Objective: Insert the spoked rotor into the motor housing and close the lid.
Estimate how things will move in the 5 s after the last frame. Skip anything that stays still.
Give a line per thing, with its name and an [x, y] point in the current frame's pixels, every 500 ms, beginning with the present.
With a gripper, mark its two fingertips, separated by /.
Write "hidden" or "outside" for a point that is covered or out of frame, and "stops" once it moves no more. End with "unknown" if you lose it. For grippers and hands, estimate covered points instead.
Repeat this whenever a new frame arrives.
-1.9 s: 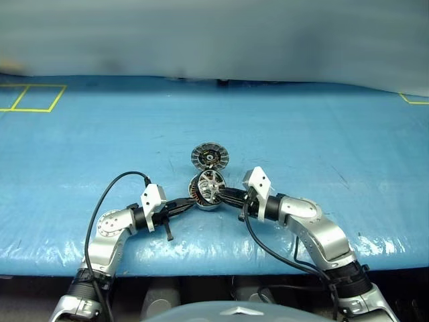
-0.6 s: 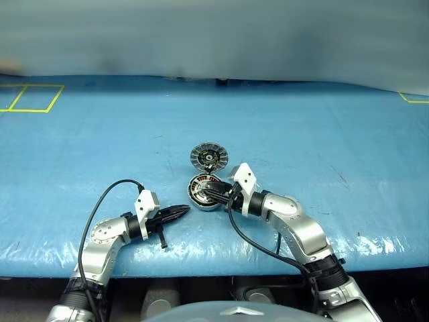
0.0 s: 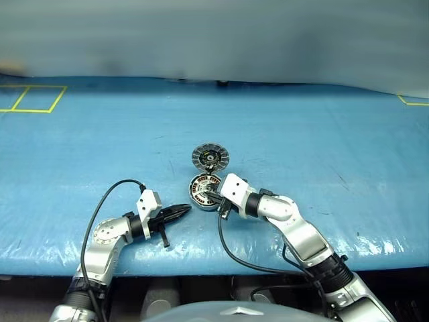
round silver motor lid: [210, 158] [210, 157] [208, 172] [206, 187] stops
left gripper: [190, 206]/[192, 208] [191, 204]/[192, 206] [187, 204]/[189, 206] [184, 205]/[185, 207] [185, 203]/[186, 205] [187, 204]/[189, 206] [189, 204]/[190, 206] [189, 204]/[190, 206] [188, 205]/[189, 207] [188, 202]/[190, 204] [193, 192]/[195, 194]
right gripper: [203, 193]/[208, 186] [231, 178]/[233, 176] [219, 183]/[221, 181] [207, 188]/[209, 186] [201, 189]/[203, 187] [198, 195]/[207, 180] [197, 198]/[209, 175] [195, 198]/[208, 175] stops

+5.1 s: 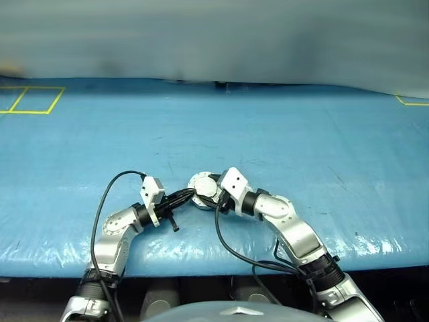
round silver motor lid: [206, 187] [207, 188] [208, 188] [211, 188] [214, 184] [218, 178] [222, 172] [221, 157] [204, 164] [193, 173] [187, 169]
round silver motor housing: [206, 191] [208, 191] [209, 191] [211, 191] [214, 187] [218, 182] [222, 176] [221, 160] [204, 167] [194, 176] [188, 172]
left gripper: [194, 189]/[196, 191] [192, 190]/[193, 192] [192, 190]/[193, 192] [194, 193]/[196, 195] [193, 191]/[195, 193] [190, 187]/[193, 189] [186, 183]/[190, 185] [187, 173]/[193, 176] [193, 169]/[193, 175] [196, 167]/[192, 179] [190, 163]/[188, 173]
right gripper: [196, 195]/[208, 176] [198, 196]/[210, 176] [201, 198]/[216, 177] [216, 184]/[233, 177] [225, 182]/[238, 181] [230, 176]/[237, 180] [236, 170]/[236, 178] [237, 157]/[236, 166] [222, 162]/[222, 173] [210, 170]/[212, 180] [214, 165]/[217, 175]

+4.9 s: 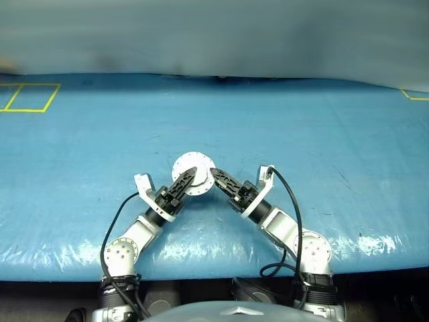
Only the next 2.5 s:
round silver motor lid: [194, 172] [162, 154] [139, 144] [128, 144] [131, 144] [127, 145]
round silver motor housing: [194, 175] [163, 158] [140, 148] [129, 150] [133, 148] [129, 150]
left gripper: [196, 167]/[194, 176] [164, 148]/[165, 160] [141, 136]/[144, 150] [71, 176]/[84, 155] [136, 132]/[165, 136] [192, 166]/[209, 188]
right gripper: [210, 168]/[213, 178] [229, 154]/[232, 162] [230, 157]/[233, 166] [231, 158]/[234, 167] [241, 162]/[261, 158] [251, 172]/[270, 160]

